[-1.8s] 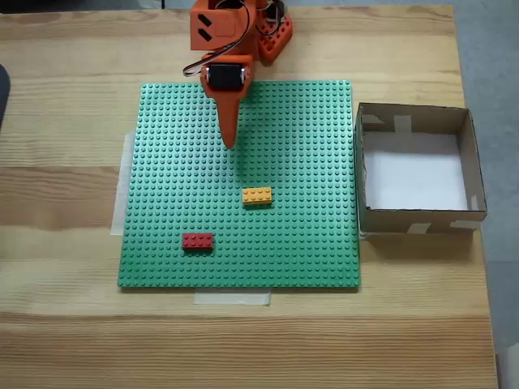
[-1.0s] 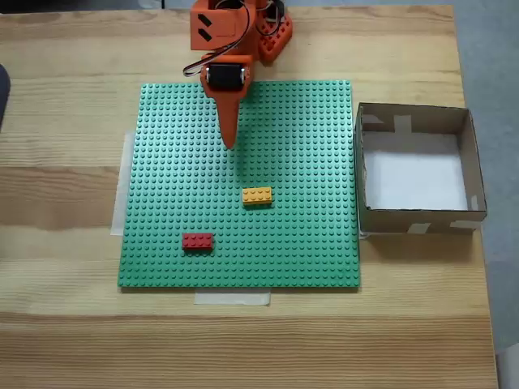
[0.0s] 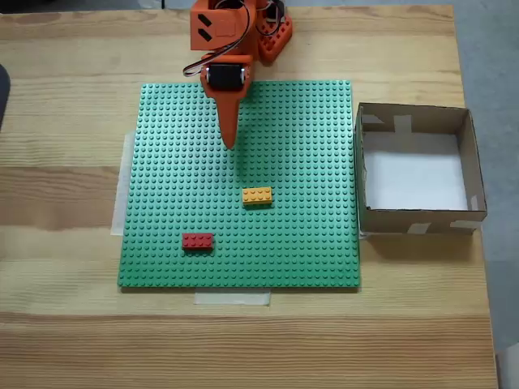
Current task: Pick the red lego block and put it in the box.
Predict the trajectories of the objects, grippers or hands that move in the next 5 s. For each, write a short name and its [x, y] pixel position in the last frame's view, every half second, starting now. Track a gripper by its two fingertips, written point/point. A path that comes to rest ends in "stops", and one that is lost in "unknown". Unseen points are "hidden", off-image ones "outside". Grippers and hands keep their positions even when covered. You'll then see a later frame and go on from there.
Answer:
gripper: [229, 154]/[229, 154] [229, 154]/[229, 154] [229, 154]/[229, 154] [229, 154]/[229, 154] [229, 154]/[229, 154] [229, 154]/[229, 154] [229, 154]/[229, 154] [230, 154]/[230, 154] [227, 143]/[227, 143] [206, 150]/[206, 150] [197, 170]/[195, 180]

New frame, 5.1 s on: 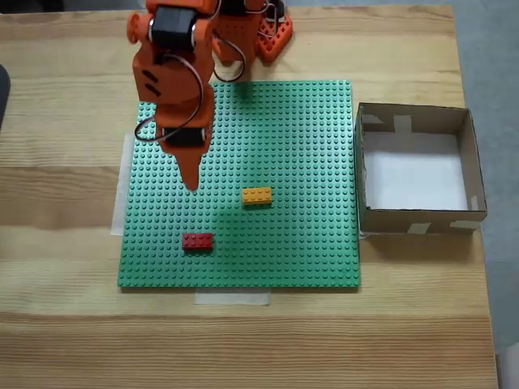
red lego block: [197, 241] [197, 241] [197, 241] [197, 241] [197, 241] [197, 241] [197, 241] [196, 237] [190, 229] [185, 199] [243, 134]
gripper: [197, 172]/[194, 189] [200, 191]/[201, 228] [199, 215]/[202, 256] [197, 225]/[197, 265] [203, 235]/[201, 272] [203, 237]/[202, 265] [197, 238]/[197, 255] [194, 239]/[194, 250] [188, 232]/[187, 243] [181, 203]/[180, 212] [229, 146]/[230, 152]

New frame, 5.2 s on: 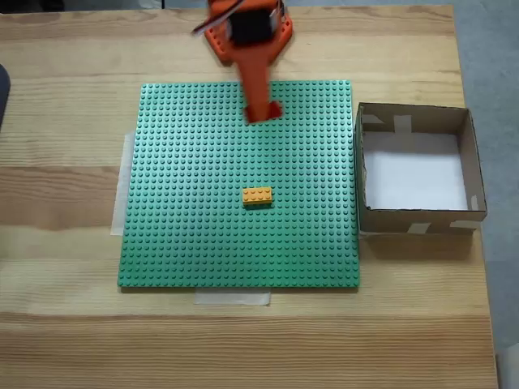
red lego block: [263, 112] [337, 68] [392, 70] [425, 99] [426, 134] [426, 147] [425, 158] [424, 164] [423, 170] [423, 182] [423, 182]
gripper: [257, 119]/[260, 123] [336, 66]/[342, 67] [387, 73]/[396, 75] [420, 110]/[429, 114] [423, 138]/[432, 144] [420, 151]/[429, 158] [421, 162]/[430, 168] [423, 171]/[432, 177] [424, 173]/[434, 180] [422, 172]/[437, 182] [433, 158]/[444, 163]

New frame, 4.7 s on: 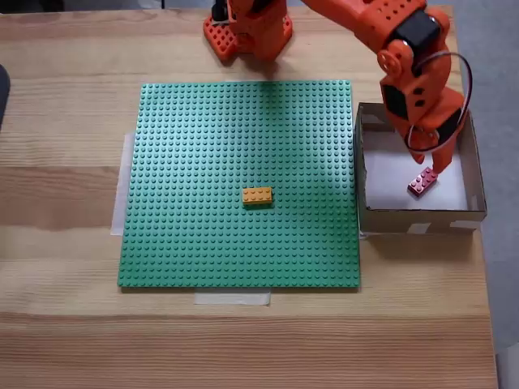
gripper: [428, 168]/[441, 176] [438, 149]/[443, 151] [418, 133]/[418, 133] [341, 149]/[341, 149] [252, 141]/[253, 141] [229, 125]/[229, 125] [226, 132]/[226, 132] [234, 147]/[234, 147] [235, 153]/[235, 153] stops

